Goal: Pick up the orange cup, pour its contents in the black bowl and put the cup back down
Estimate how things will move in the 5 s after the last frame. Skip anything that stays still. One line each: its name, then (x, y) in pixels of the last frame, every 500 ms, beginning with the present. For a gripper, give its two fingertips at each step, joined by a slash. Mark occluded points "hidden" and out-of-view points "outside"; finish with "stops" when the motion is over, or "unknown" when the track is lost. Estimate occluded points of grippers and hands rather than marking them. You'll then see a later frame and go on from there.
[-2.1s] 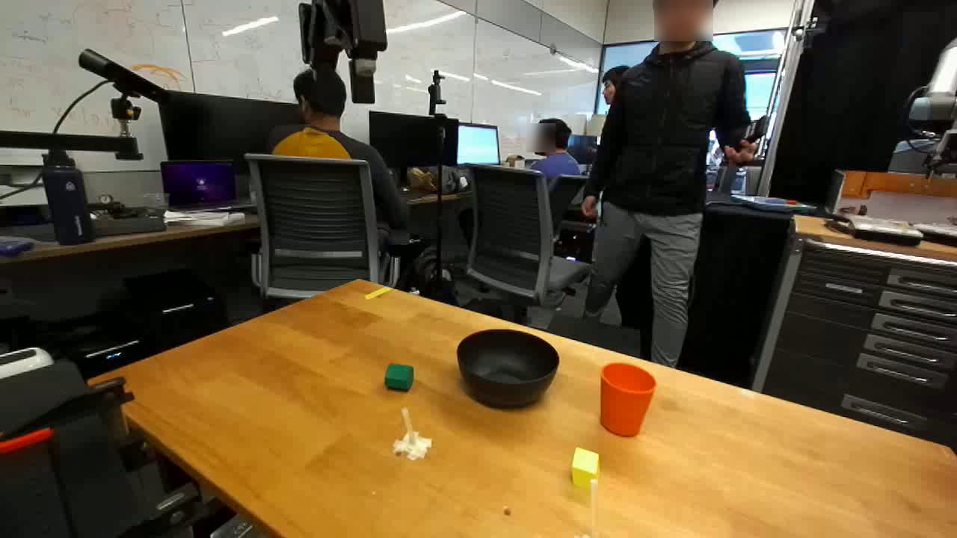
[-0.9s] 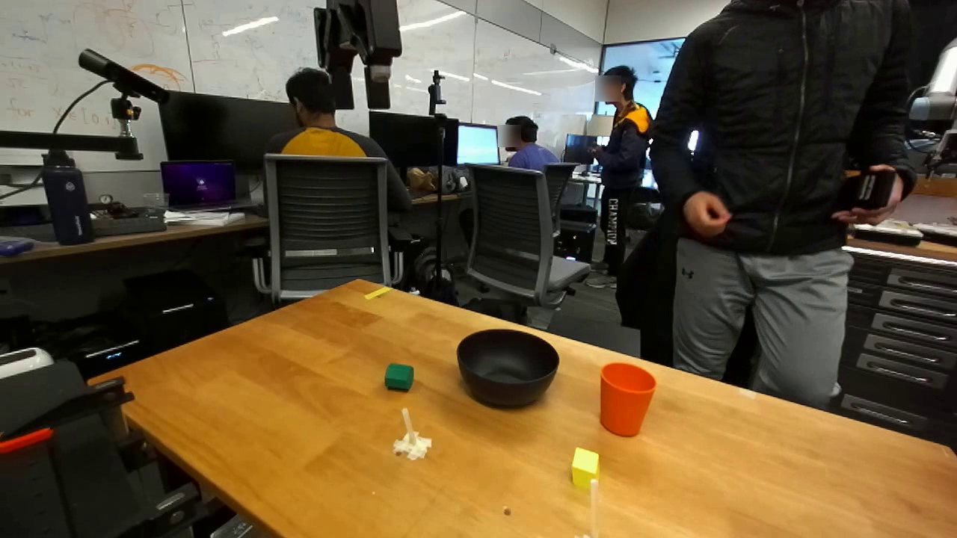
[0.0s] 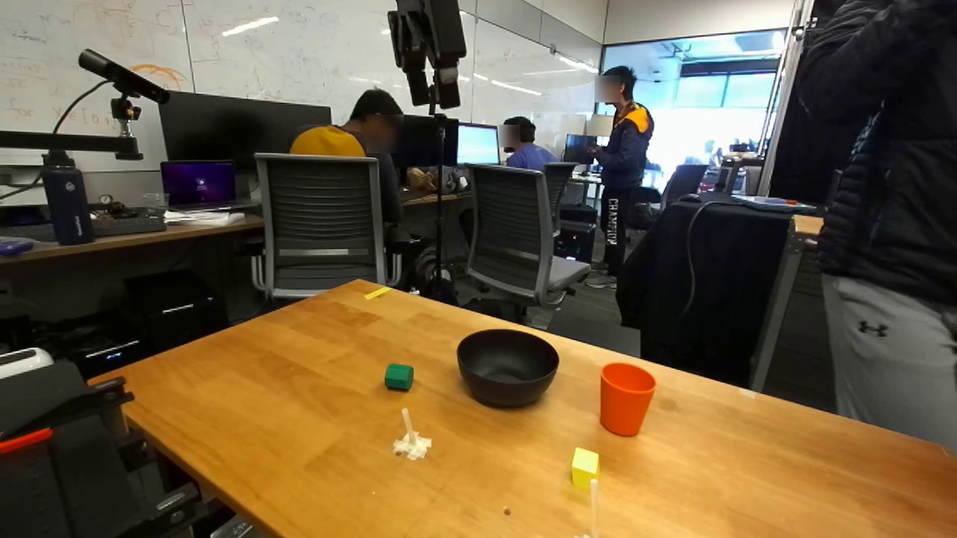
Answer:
gripper: (453, 106)/(426, 105) (501, 111)/(471, 109) (545, 132)/(514, 126) (575, 167)/(547, 153) (600, 201)/(574, 182) (619, 236)/(595, 211) (641, 274)/(618, 246) (653, 311)/(634, 278) (649, 345)/(635, 310) (648, 356)/(635, 320) (626, 364)/(614, 330)

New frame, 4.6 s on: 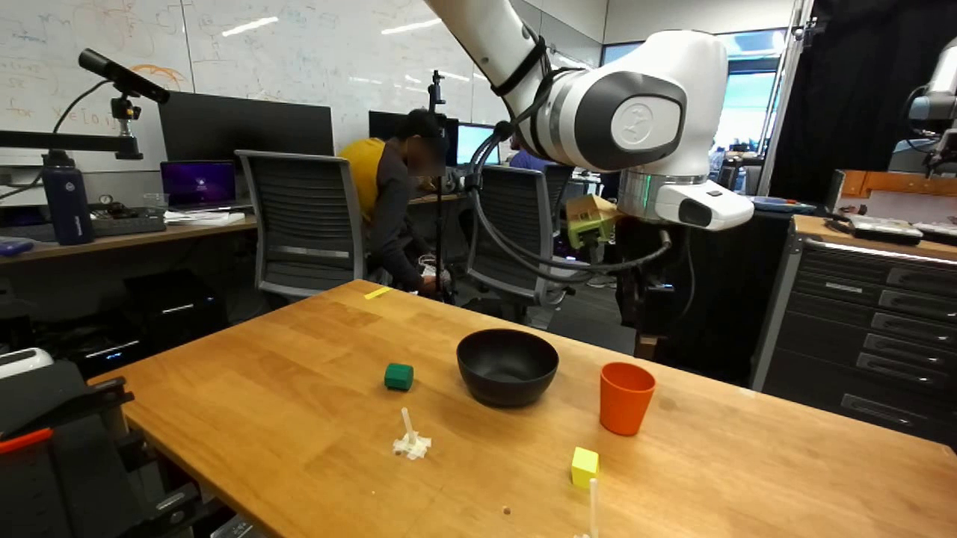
orange cup: (627, 399) (627, 399) (627, 399) (627, 399) (627, 399) (627, 399) (628, 399) (631, 396) (631, 385) (626, 368) (614, 351)
gripper: (644, 357)/(631, 322) (622, 367)/(610, 334) (623, 392)/(614, 356) (635, 411)/(627, 373) (632, 416)/(626, 378) (639, 415)/(632, 378) (638, 414)/(635, 398) (642, 396)/(641, 394) (636, 391)/(636, 389) (640, 363)/(639, 361) (624, 341)/(622, 340)

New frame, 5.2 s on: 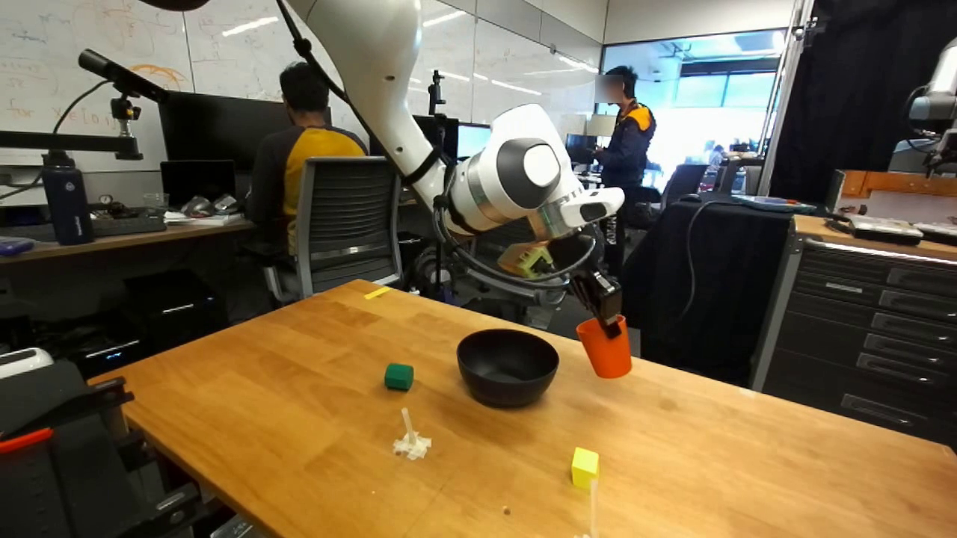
orange cup: (606, 345) (597, 334) (574, 330) (570, 339) (570, 325) (577, 278) (570, 296) (560, 320) (558, 323) (558, 316) (560, 312)
yellow and white wrapped candies: hidden hidden hidden hidden hidden hidden (535, 302) (525, 324) (523, 329) (523, 328) (516, 341)
gripper: (615, 335)/(614, 334) (604, 319)/(602, 319) (575, 313)/(574, 314) (557, 335)/(556, 336) (564, 314)/(563, 315) (567, 256)/(566, 258) (557, 271)/(556, 273) (547, 296)/(546, 298) (544, 300)/(543, 302) (542, 294)/(542, 296) (542, 290)/(542, 293)

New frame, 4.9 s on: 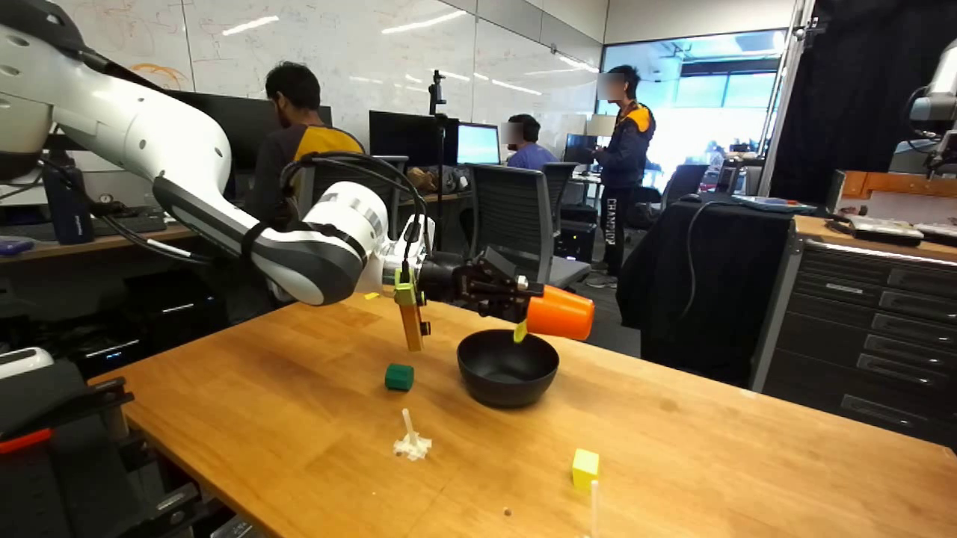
orange cup: (559, 312) (561, 310) (564, 306) (571, 299) (576, 292) (577, 284) (574, 288) (576, 298) (579, 315) (582, 321) (577, 324)
yellow and white wrapped candies: (522, 330) (498, 370) stops
gripper: (542, 291)/(542, 293) (541, 289)/(541, 291) (544, 285)/(544, 287) (548, 277)/(548, 280) (550, 271)/(551, 273) (550, 263)/(551, 266) (548, 269)/(548, 271) (552, 275)/(552, 277) (561, 294)/(561, 296) (566, 297)/(565, 299) (567, 301)/(566, 303)

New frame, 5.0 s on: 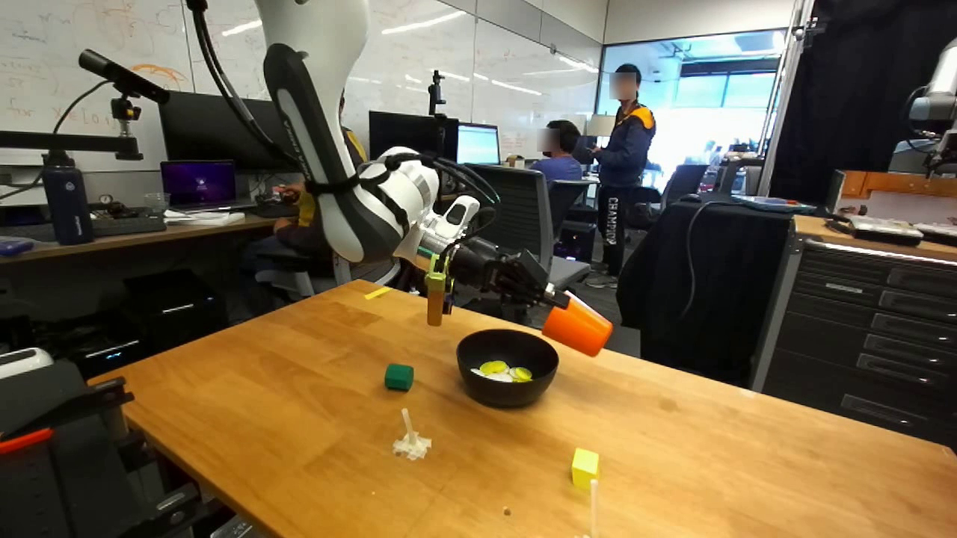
orange cup: (577, 324) (573, 317) (567, 304) (561, 284) (569, 272) (586, 270) (602, 292) (610, 326) (603, 347) (601, 376) (610, 396)
gripper: (567, 301)/(566, 303) (573, 298)/(571, 299) (570, 284)/(569, 284) (574, 272)/(573, 271) (565, 256)/(564, 254) (586, 260)/(586, 258) (609, 288)/(609, 286) (617, 331)/(617, 329) (606, 347)/(606, 345) (603, 377)/(603, 375) (615, 400)/(615, 398)

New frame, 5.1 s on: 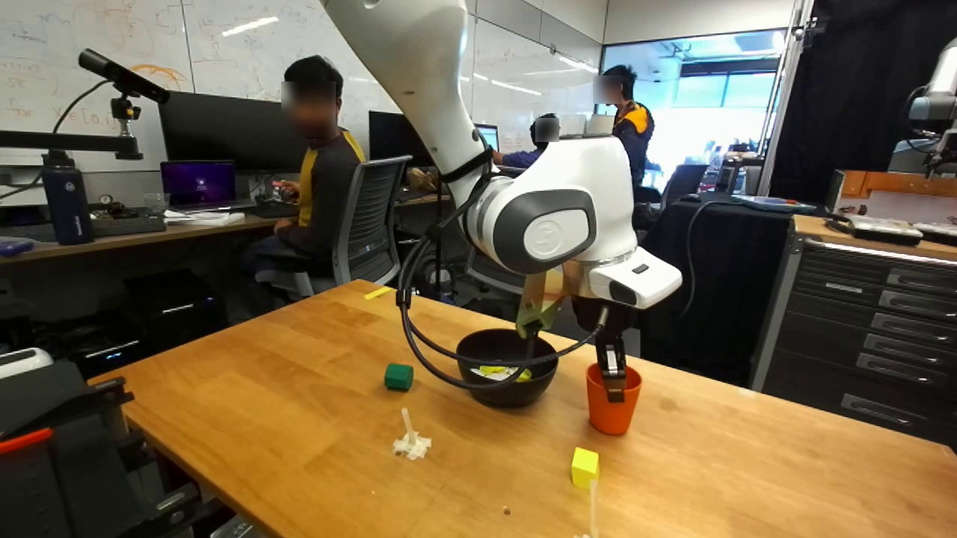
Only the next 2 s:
gripper: (616, 400)/(616, 398) (625, 394)/(623, 379) (632, 373)/(623, 338) (625, 274)/(604, 244) (555, 191)/(521, 173)

